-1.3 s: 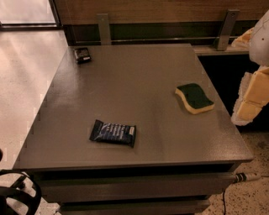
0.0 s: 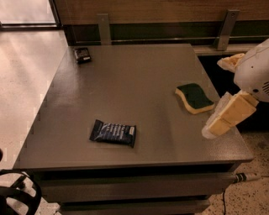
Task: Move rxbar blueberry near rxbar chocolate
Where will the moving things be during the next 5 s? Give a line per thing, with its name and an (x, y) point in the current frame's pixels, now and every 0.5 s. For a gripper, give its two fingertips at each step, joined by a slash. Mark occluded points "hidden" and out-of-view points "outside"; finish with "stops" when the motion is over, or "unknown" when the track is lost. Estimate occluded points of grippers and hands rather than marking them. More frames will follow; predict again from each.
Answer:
robot gripper: (206, 134)/(219, 63) (177, 137)/(196, 72) (161, 139)/(181, 77) (152, 141)/(173, 80) (143, 146)/(164, 87) (132, 152)/(154, 95) (124, 155)/(146, 99) (118, 157)/(141, 101) (113, 154)/(133, 107) (113, 146)/(128, 111) (112, 139)/(123, 115)

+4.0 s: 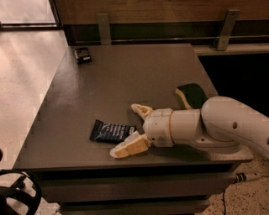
blue snack bar: (113, 133) (114, 131) (114, 129) (116, 124) (120, 116) (125, 93) (129, 70) (129, 54) (121, 46) (111, 45) (105, 52)
robot gripper: (113, 154)/(133, 107) (113, 146)/(128, 111) (112, 139)/(123, 115) (113, 131)/(121, 114) (117, 121)/(125, 105) (122, 97)/(131, 83) (127, 73)/(136, 61) (126, 56)/(136, 47) (119, 48)/(128, 41) (108, 47)/(117, 40) (101, 53)/(111, 46)

